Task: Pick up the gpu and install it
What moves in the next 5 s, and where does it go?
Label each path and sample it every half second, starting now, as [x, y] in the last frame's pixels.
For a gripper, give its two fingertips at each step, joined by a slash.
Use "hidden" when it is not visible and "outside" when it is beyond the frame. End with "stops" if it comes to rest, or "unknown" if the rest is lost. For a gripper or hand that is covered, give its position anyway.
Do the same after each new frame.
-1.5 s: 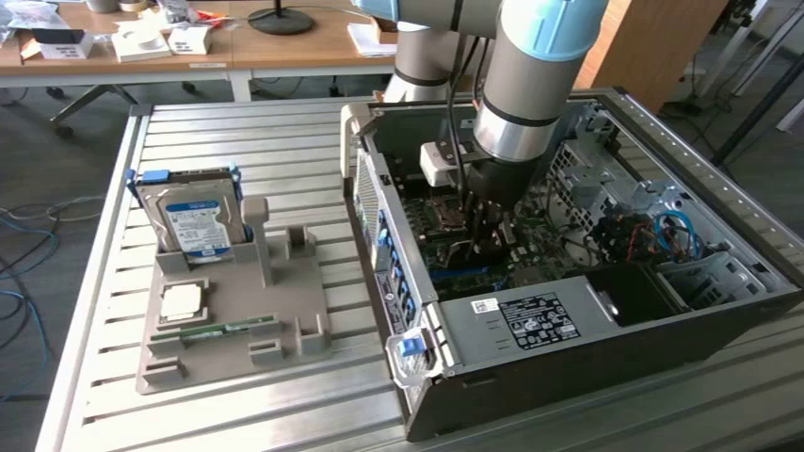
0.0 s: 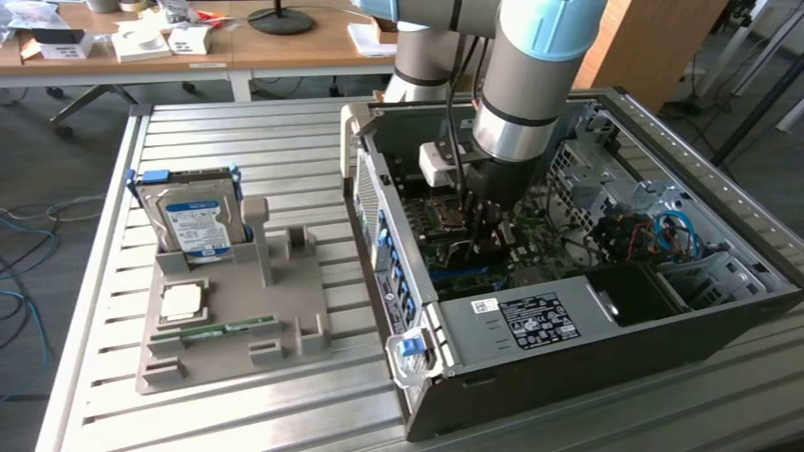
gripper: [470, 246]/[474, 256] [469, 246]/[474, 256] [469, 246]/[474, 256] [468, 244]/[475, 258] [469, 242]/[476, 256] [471, 236]/[478, 250] [473, 229]/[480, 243] [476, 221]/[483, 235] [479, 212]/[487, 226] [482, 203]/[490, 217] [485, 193]/[493, 208]

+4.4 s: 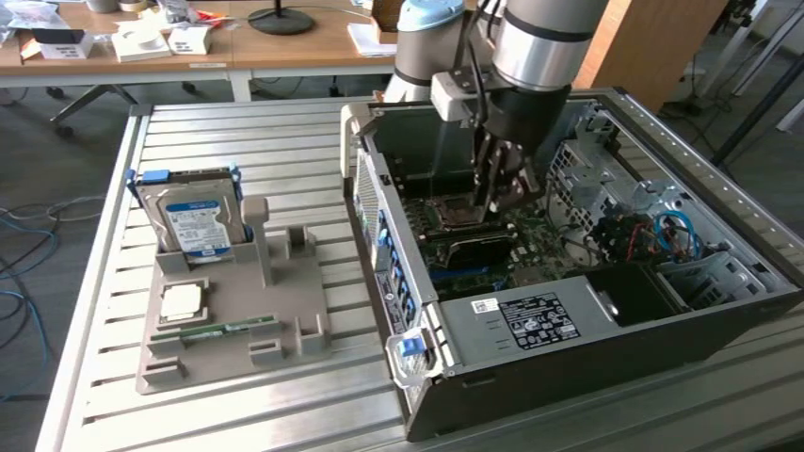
gripper: [481, 204]/[489, 219] [484, 195]/[492, 210] [487, 186]/[496, 200] [488, 182]/[497, 197] [488, 182]/[497, 197] [488, 182]/[497, 197] [487, 178]/[499, 200] [485, 173]/[502, 202] [486, 175]/[501, 201] [488, 182]/[497, 197] [491, 187]/[494, 191]

